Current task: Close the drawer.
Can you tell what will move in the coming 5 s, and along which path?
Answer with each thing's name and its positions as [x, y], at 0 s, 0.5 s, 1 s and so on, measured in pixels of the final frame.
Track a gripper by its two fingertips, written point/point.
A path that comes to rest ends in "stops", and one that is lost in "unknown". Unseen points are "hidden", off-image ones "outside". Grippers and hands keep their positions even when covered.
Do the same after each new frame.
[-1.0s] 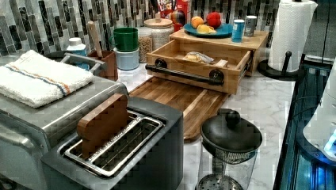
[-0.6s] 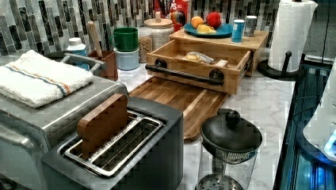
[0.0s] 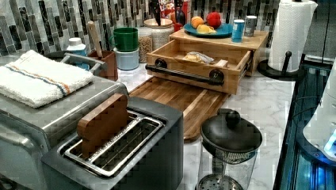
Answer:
wooden drawer with black handle: [197, 66] [197, 66] [197, 66] [197, 66] [197, 66] [200, 64] [204, 61] [209, 55] [216, 50] stops
black robot gripper: [159, 25]/[177, 23] [154, 43]/[175, 38] [160, 66]/[164, 65] [164, 81]/[167, 80] [175, 91]/[177, 90] [179, 84]/[181, 83] [182, 77]/[184, 76] [187, 71]/[188, 70] [194, 63]/[195, 62] [196, 61]/[197, 60] [196, 61]/[197, 60]

